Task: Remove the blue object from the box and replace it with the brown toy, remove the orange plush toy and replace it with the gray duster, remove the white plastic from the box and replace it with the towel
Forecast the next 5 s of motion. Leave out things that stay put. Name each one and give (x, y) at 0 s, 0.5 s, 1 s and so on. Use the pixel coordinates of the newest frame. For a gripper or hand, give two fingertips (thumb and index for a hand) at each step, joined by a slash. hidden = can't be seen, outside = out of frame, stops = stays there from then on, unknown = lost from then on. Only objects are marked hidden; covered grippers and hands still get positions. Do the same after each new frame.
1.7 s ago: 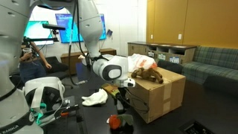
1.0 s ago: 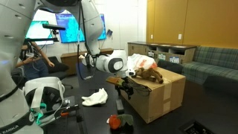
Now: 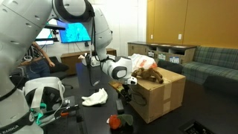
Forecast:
human hand on the left: (29, 61)/(31, 62) (27, 61)/(29, 62) outside outside (22, 55)/(25, 58) (26, 56)/(28, 58) (28, 58)/(30, 60) (28, 60)/(30, 62) (27, 62)/(29, 63) (26, 63)/(29, 64) outside
human hand on the right: (55, 65)/(54, 67) (54, 65)/(53, 67) (53, 66)/(52, 68) (51, 65)/(50, 68) stops
gripper: (126, 104)/(119, 98) (125, 103)/(119, 96) (124, 108)/(118, 100) (116, 113)/(111, 106) (114, 109)/(109, 103) (112, 108)/(107, 102) (118, 103)/(112, 98) (121, 103)/(114, 98) (120, 107)/(114, 102) (120, 109)/(113, 103) (119, 109)/(112, 103)

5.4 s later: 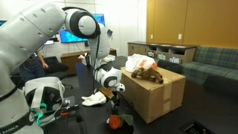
gripper: (114, 108)/(107, 102) (113, 106)/(106, 101) (118, 101)/(109, 98) (121, 101)/(111, 100) (121, 104)/(111, 104) (120, 106)/(110, 105) (119, 108)/(109, 107) (118, 112)/(110, 111) (116, 112)/(114, 112) (115, 111)/(115, 111) (120, 107)/(114, 107)

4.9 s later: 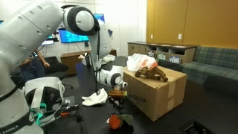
gray duster: (116, 103) (117, 102) (117, 102) (118, 102) (119, 103) (119, 103) (120, 103) (121, 103) (120, 105) (118, 108) (119, 106)
orange plush toy with green leaves: (120, 121) (120, 121) (120, 121) (120, 121) (120, 121) (120, 121) (120, 121) (120, 121) (120, 122) (120, 122) (123, 126)
human hand on the left: (30, 58)/(32, 60) (32, 61)/(34, 62) (32, 62)/(35, 63) (30, 62)/(32, 64) (30, 63)/(32, 65) (30, 64)/(33, 66) (30, 64)/(32, 66) outside outside outside (28, 45)/(30, 47)
human hand on the right: (49, 65)/(48, 67) (51, 64)/(49, 67) (51, 65)/(49, 67) (50, 65)/(49, 67) (50, 65)/(49, 67) (50, 65)/(49, 67) (51, 65)/(49, 68) (50, 66)/(49, 68) (48, 66)/(47, 69) (45, 68)/(44, 70) (47, 68)/(45, 70)
gripper: (119, 108)/(114, 108) (125, 100)/(115, 101) (126, 98)/(116, 99) (126, 99)/(116, 101) (124, 103)/(114, 104) (125, 102)/(115, 103) (125, 103)/(116, 104) (125, 105)/(117, 106) (124, 107)/(118, 108) (122, 114)/(114, 114) (124, 112)/(116, 112)

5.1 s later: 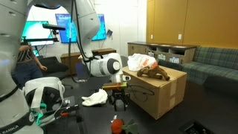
gray duster: (119, 105) (128, 86) (138, 67) (145, 58) (146, 59) (146, 61) (146, 62) (146, 63) (145, 66) (143, 69) (142, 69)
human hand on the left: (28, 45)/(30, 47) (42, 42)/(45, 44) (51, 44)/(53, 46) (54, 46)/(57, 48) (55, 49)/(58, 51) (56, 51)/(59, 53) (58, 53)/(60, 55) (58, 54)/(61, 55) (58, 53)/(60, 54) (55, 48)/(57, 50) (47, 46)/(49, 47)
human hand on the right: (47, 68)/(46, 70) (56, 66)/(55, 69) stops
gripper: (125, 111)/(116, 111) (135, 92)/(126, 93) (145, 66)/(136, 68) (152, 60)/(143, 62) (149, 64)/(142, 63) (147, 62)/(141, 61) (144, 66)/(140, 64) (145, 66)/(142, 63) (146, 66)/(143, 63) (146, 65)/(143, 61) (147, 59)/(139, 57)

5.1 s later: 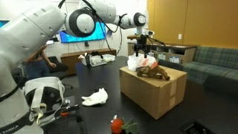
white plastic bag: (142, 62) (142, 62) (142, 62) (142, 62) (142, 62) (142, 62) (142, 62) (143, 63) (145, 63) (149, 64) (151, 64)
human hand on the left: (45, 45)/(47, 46) outside (44, 45)/(46, 47) (49, 49)/(51, 50) (52, 51)/(55, 52) (54, 52)/(56, 53) (54, 53)/(56, 55) (54, 55)/(56, 57) (54, 56)/(56, 58) (54, 56)/(56, 57) (53, 52)/(55, 54)
human hand on the right: (56, 65)/(55, 67) (55, 66)/(54, 68) (55, 65)/(54, 67) (56, 64)/(55, 67) (58, 64)/(57, 65) (59, 63)/(57, 65) stops
gripper: (146, 58)/(138, 57) (145, 63)/(135, 62) (147, 64)/(135, 64) (137, 65)/(127, 64) (134, 62)/(126, 60) (134, 62)/(126, 59) (131, 60)/(125, 59) (136, 61)/(130, 60) (141, 66)/(135, 64) (146, 70)/(140, 69) (147, 71)/(143, 70)

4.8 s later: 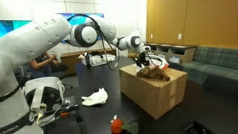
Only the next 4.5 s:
white plastic bag: (152, 64) (148, 63) (137, 59) (129, 60) (123, 66) (114, 78) (107, 89) (110, 89) (113, 93) (116, 101)
human hand on the left: (54, 55)/(56, 57) (51, 47)/(54, 49) (47, 44)/(50, 45) (39, 43)/(42, 44) (28, 44)/(31, 45) (26, 46)/(28, 48) (33, 46)/(35, 47) (33, 46)/(36, 48) (31, 46)/(34, 47) (25, 45)/(28, 47)
human hand on the right: (60, 63)/(59, 65) (60, 62)/(58, 64) (59, 62)/(58, 65) (54, 64)/(52, 66) (47, 66)/(45, 68) (45, 66)/(44, 68) (46, 66)/(45, 68) (47, 66)/(46, 68) (46, 66)/(45, 68) (44, 66)/(43, 69)
gripper: (147, 71)/(142, 70) (144, 68)/(143, 68) (137, 59)/(137, 59) (130, 57)/(130, 57) (127, 67)/(127, 67) (117, 80)/(117, 80) (110, 83)/(109, 83) (114, 80)/(114, 80) (117, 83)/(110, 83) (114, 87)/(103, 88)

